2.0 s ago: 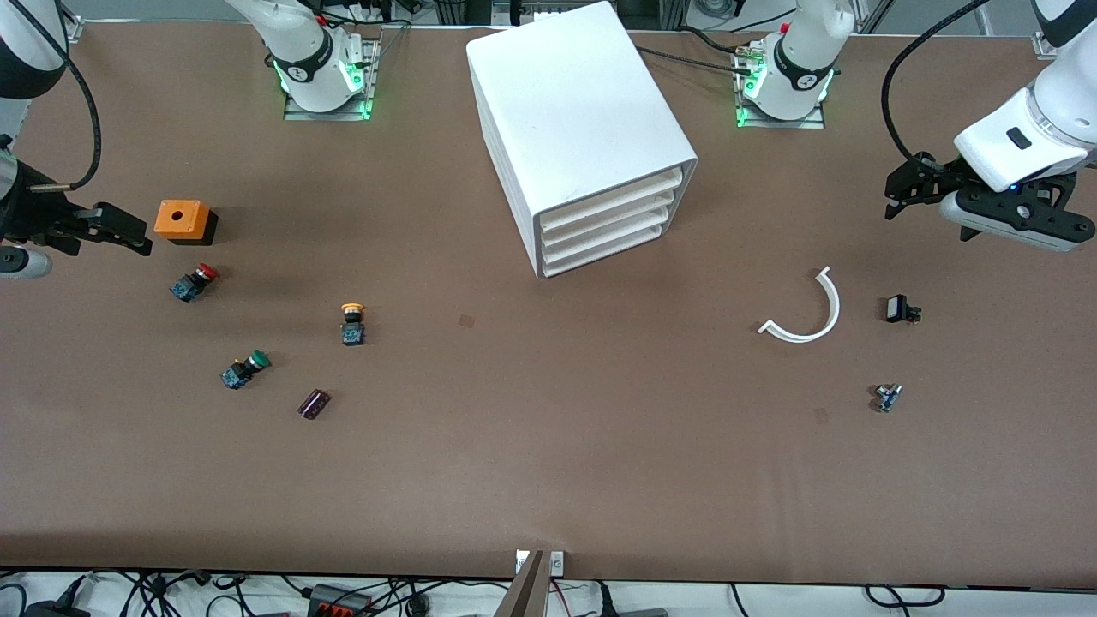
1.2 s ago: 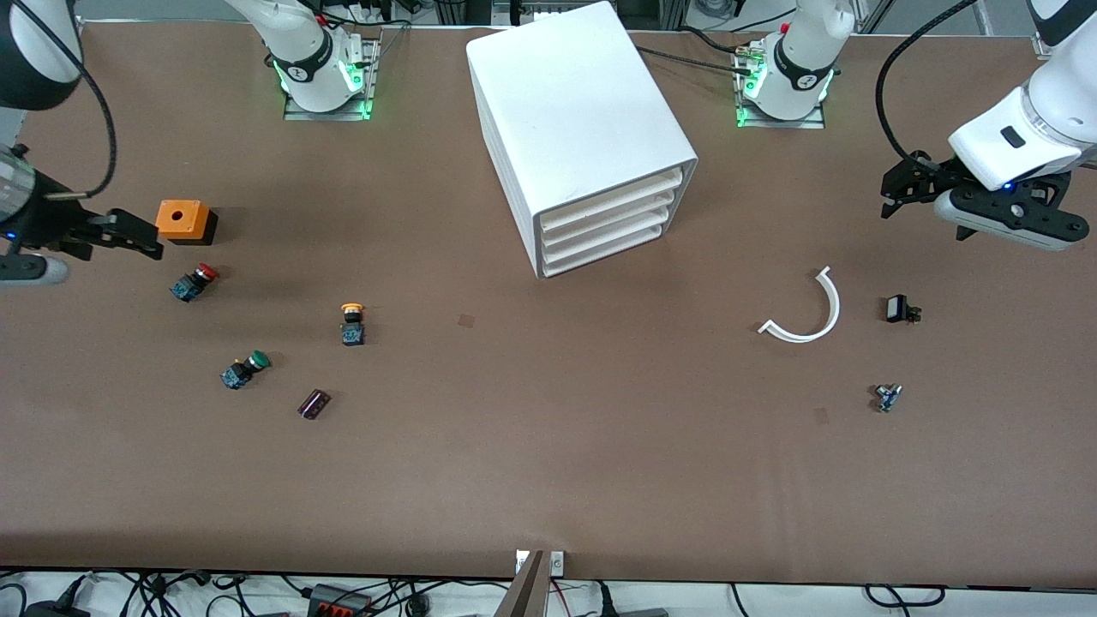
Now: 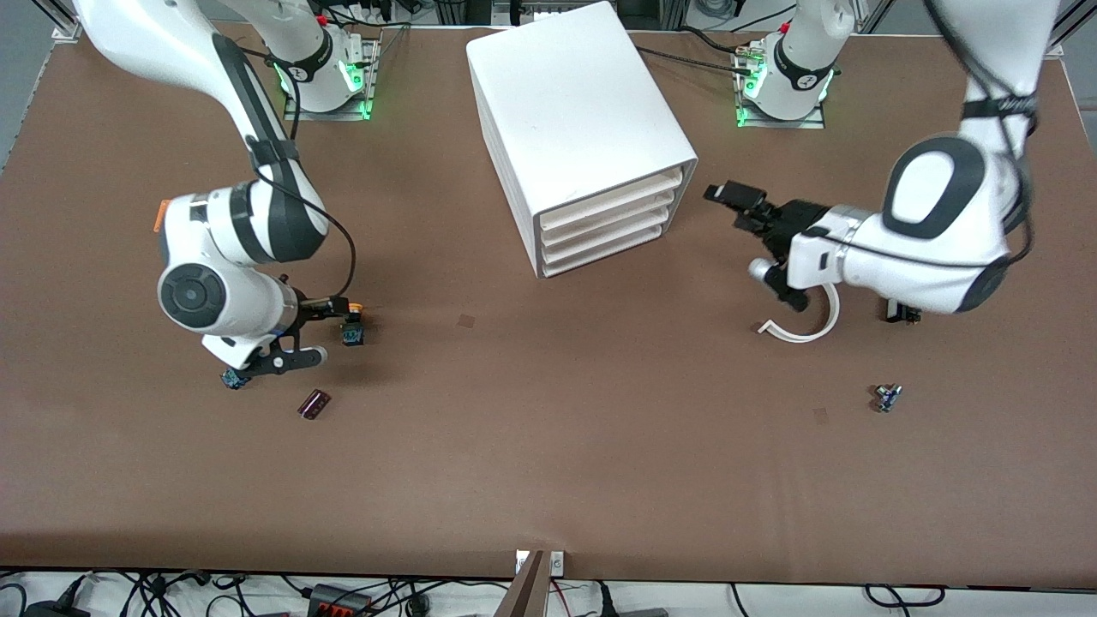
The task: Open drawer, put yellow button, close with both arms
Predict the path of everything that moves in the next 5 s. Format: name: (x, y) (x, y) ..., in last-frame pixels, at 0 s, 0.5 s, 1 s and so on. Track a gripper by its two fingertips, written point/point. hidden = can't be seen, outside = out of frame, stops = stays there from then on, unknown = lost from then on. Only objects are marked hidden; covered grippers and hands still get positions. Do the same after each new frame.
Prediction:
yellow push button: (353, 324) (353, 324) (353, 324) (353, 324) (353, 325) (348, 344) (361, 355) (467, 318) (556, 272) (608, 245) (617, 241)
white cabinet drawer: (593, 154) (593, 154) (593, 154) (593, 154) (594, 156) (606, 188) (623, 223) (626, 229) stops
robot's left gripper: (707, 192)/(734, 219) (662, 216)/(669, 236) (648, 194)/(649, 210) (646, 181)/(646, 197) (641, 181)/(641, 185) (652, 211)/(651, 215) (669, 248)/(668, 251) (680, 259)/(679, 274) (719, 248)/(742, 262) (774, 267)/(819, 279) (803, 292)/(855, 304)
robot's right gripper: (286, 319)/(336, 312) (319, 332)/(364, 325) (327, 328)/(372, 321) (333, 327)/(369, 321) (343, 325)/(362, 322) (335, 348)/(355, 344) (354, 369)/(378, 362) (452, 332)/(477, 320) (547, 273)/(572, 264) (592, 251)/(616, 243) (601, 249)/(623, 240)

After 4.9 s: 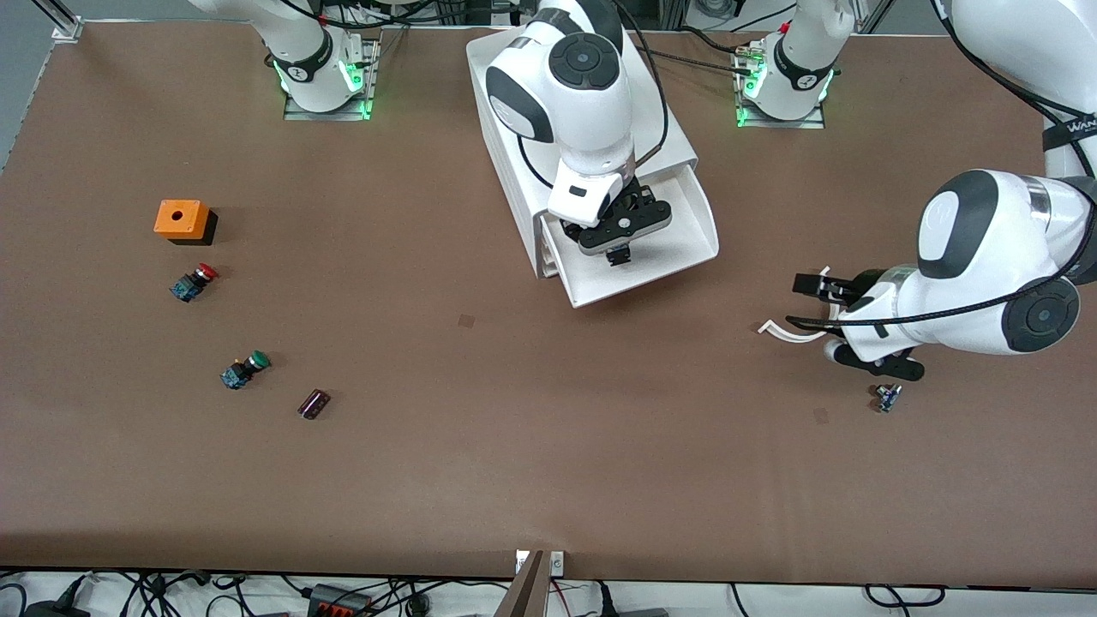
white cabinet drawer: (627, 231) (627, 231) (627, 231) (627, 231) (627, 231) (627, 231) (616, 205) (598, 165) (593, 154) stops
robot's left gripper: (797, 285)/(848, 298) (809, 304)/(864, 309) (810, 305)/(865, 308) (788, 311)/(840, 315) (715, 325)/(766, 316) (642, 309)/(690, 296) (621, 270)/(668, 259) (604, 236)/(652, 228) (598, 224)/(646, 217) (597, 223)/(645, 216) (683, 278)/(736, 272)
robot's right gripper: (600, 249)/(623, 240) (605, 246)/(626, 237) (599, 245)/(631, 232) (580, 247)/(633, 229) (469, 309)/(530, 301) (297, 370)/(358, 375) (235, 367)/(293, 375) (150, 340)/(208, 356) (43, 287)/(106, 300) (25, 272)/(93, 280) (50, 249)/(116, 255)

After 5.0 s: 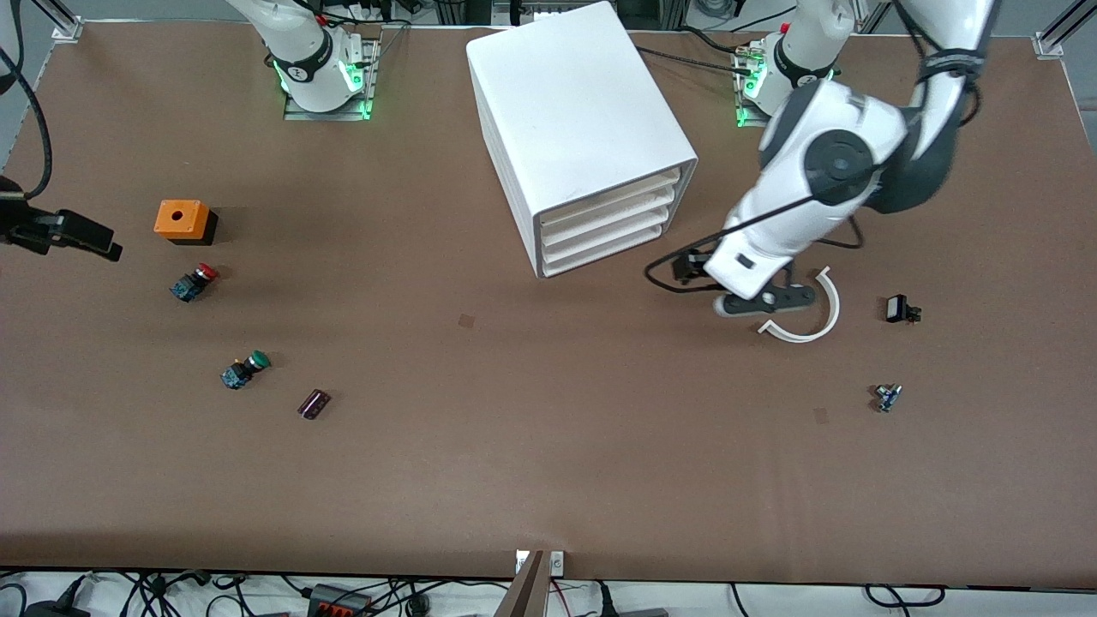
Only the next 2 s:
robot's left gripper: (683, 278)/(736, 272) (831, 275)/(893, 280) (946, 226)/(1016, 234) (937, 229)/(1005, 237) (936, 229)/(1004, 237)
robot's right gripper: (49, 249)/(115, 255) (58, 224)/(123, 230) (61, 225)/(126, 231) stops

